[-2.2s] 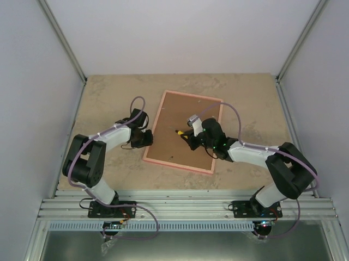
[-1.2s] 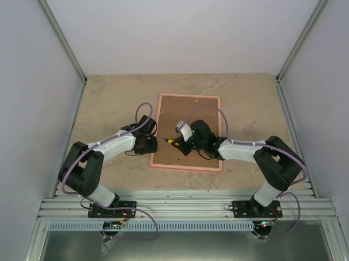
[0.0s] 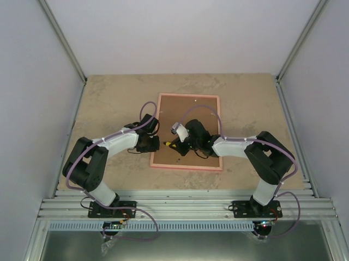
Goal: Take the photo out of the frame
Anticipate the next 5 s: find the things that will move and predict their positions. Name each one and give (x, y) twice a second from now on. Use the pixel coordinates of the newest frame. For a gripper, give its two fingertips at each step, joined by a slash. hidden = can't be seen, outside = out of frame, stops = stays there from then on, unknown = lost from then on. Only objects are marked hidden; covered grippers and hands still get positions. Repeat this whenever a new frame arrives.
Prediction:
pink picture frame: (188, 131) (188, 131) (188, 131) (188, 131) (188, 131) (188, 131) (187, 131) (187, 136) (187, 140) stops
yellow screwdriver: (168, 144) (168, 144) (168, 145) (169, 143) (170, 142) (171, 142) (174, 140) (178, 136) (180, 134) stops
brown backing board: (188, 131) (188, 131) (188, 131) (188, 131) (188, 131) (188, 131) (187, 131) (187, 136) (187, 140) stops
robot's left gripper: (152, 148)/(155, 148) (152, 148)/(155, 148) (152, 148)/(155, 148) (152, 148)/(155, 148) (152, 148)/(155, 148) (152, 148)/(155, 148) (152, 150)/(155, 149) (153, 158)/(156, 157) (150, 153)/(159, 152) (147, 138)/(157, 136) (153, 134)/(155, 134)
robot's right gripper: (170, 146)/(172, 144) (170, 146)/(172, 143) (170, 147)/(172, 145) (170, 145)/(172, 142) (171, 144)/(173, 142) (172, 144)/(174, 142) (175, 143)/(177, 141) (181, 137)/(183, 135) stops

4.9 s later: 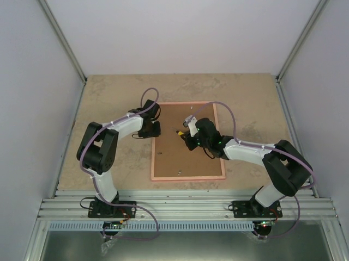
pink picture frame: (187, 140) (188, 142) (189, 145) stops
yellow screwdriver: (181, 134) (177, 132) (172, 130) (169, 129) (169, 130) (169, 131) (169, 132) (170, 134) (173, 133) (172, 133) (169, 133)
brown backing board: (187, 140) (188, 142) (189, 145) stops
robot's left gripper: (151, 134)/(156, 134) (153, 137)/(156, 137) (156, 141)/(158, 141) stops
robot's right gripper: (182, 136)/(184, 134) (179, 133)/(181, 132) (170, 128)/(172, 127) (169, 131)/(172, 129) (169, 132)/(172, 130) (169, 133)/(171, 131) (169, 134)/(171, 132) (170, 136)/(172, 134) (174, 135)/(177, 133) (173, 135)/(176, 133) (169, 135)/(172, 133)

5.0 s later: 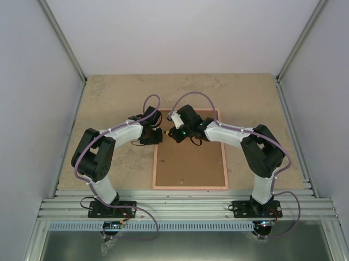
yellow screwdriver: (168, 133) (169, 132) (169, 133) (169, 134) (169, 133) (171, 132) (186, 130) (211, 125) (235, 127) (241, 132) (239, 137)
robot's left gripper: (156, 141)/(158, 141) (156, 141)/(158, 141) (156, 141)/(158, 141) (156, 141)/(158, 141) (156, 141)/(158, 140) (156, 140)/(158, 140) (155, 140)/(158, 140) (150, 139)/(154, 138) (137, 129)/(151, 125) (125, 133)/(143, 126) (131, 139)/(147, 132)
robot's right gripper: (169, 135)/(172, 133) (170, 134)/(172, 132) (170, 134)/(172, 132) (169, 136)/(171, 134) (170, 134)/(173, 133) (172, 134)/(175, 133) (177, 133)/(180, 132) (209, 121)/(212, 121) (236, 129)/(239, 130) (242, 132)/(245, 134) (243, 133)/(249, 137)

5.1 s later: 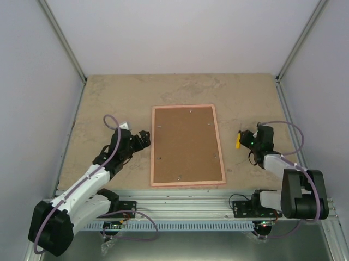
pink picture frame: (186, 144) (186, 144) (186, 143) (185, 132) (183, 129) (183, 129) (183, 129) (182, 130) (181, 128) stops
brown backing board: (186, 144) (186, 144) (186, 143) (185, 132) (183, 129) (183, 129) (183, 129) (182, 130) (181, 128) stops
robot's left gripper: (132, 140)/(149, 133) (143, 151)/(158, 146) (149, 151)/(164, 147) (151, 136)/(166, 131) (144, 144)/(159, 140) (146, 153)/(157, 151) (151, 153)/(155, 151) (149, 152)/(152, 152) (148, 149)/(150, 149) stops
robot's right gripper: (242, 133)/(249, 137) (219, 138)/(228, 139) (210, 144)/(220, 144) (207, 129)/(217, 129) (207, 129)/(219, 128) (197, 143)/(211, 138) (193, 147)/(207, 140) (187, 156)/(199, 145) (176, 172)/(186, 155) (178, 171)/(186, 155) (177, 163)/(181, 153)

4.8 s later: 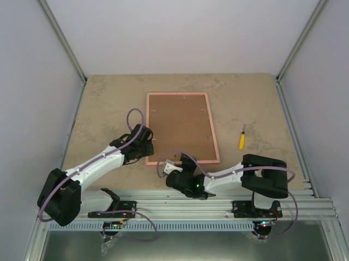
pink picture frame: (180, 128) (180, 127) (182, 125) (179, 119) (172, 110) (183, 105) (189, 114) (191, 128) (191, 130) (190, 133) (189, 135)
cat photo with white border: hidden hidden hidden hidden hidden (181, 105) (186, 113) (189, 128) (189, 130) (188, 132) (188, 134)
brown backing board: (180, 128) (180, 127) (182, 125) (179, 119) (173, 110) hidden hidden hidden hidden hidden hidden
robot's left gripper: (146, 148)/(149, 148) (146, 148)/(149, 147) (141, 142)/(149, 140) (117, 137)/(131, 127) (121, 144)/(134, 133) (129, 144)/(141, 134) (133, 145)/(145, 135) (138, 149)/(151, 138) (144, 152)/(157, 141) (155, 152)/(163, 144) (156, 153)/(164, 145)
robot's right gripper: (177, 165)/(183, 153) (176, 159)/(178, 153) (178, 155)/(179, 152) (180, 148)/(182, 145) (179, 141)/(183, 138) (196, 131)/(200, 129) (204, 136)/(207, 136) (211, 145)/(212, 147) (211, 148)/(211, 152) (209, 151)/(210, 155) (208, 157)/(213, 170)

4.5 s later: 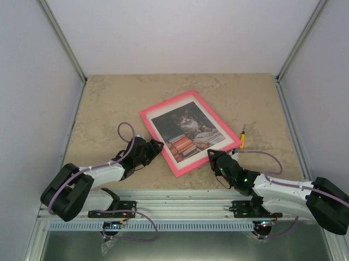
pink picture frame: (190, 133) (189, 135) (189, 137) (189, 137) (189, 137) (192, 137) (197, 136) (197, 136) (197, 136) (197, 134) (196, 132)
cat photo with white border: (188, 132) (188, 134) (188, 136) (188, 136) (189, 136) (192, 136) (196, 136) stops
robot's left gripper: (155, 152)/(163, 144) (156, 153)/(164, 145) (150, 154)/(161, 145) (150, 152)/(163, 143) (153, 148)/(166, 140) (156, 140)/(171, 134) (161, 136)/(176, 131) (154, 143)/(169, 140) (155, 143)/(167, 142) (158, 142)/(169, 141) (158, 142)/(168, 141)
robot's right gripper: (209, 151)/(210, 155) (208, 157)/(213, 169) (210, 159)/(221, 173) (209, 130)/(227, 135) (209, 129)/(226, 131) (211, 138)/(228, 139) (216, 143)/(233, 145) (221, 139)/(234, 140) (223, 140)/(231, 141) (225, 141)/(230, 141) (226, 139)/(231, 139)

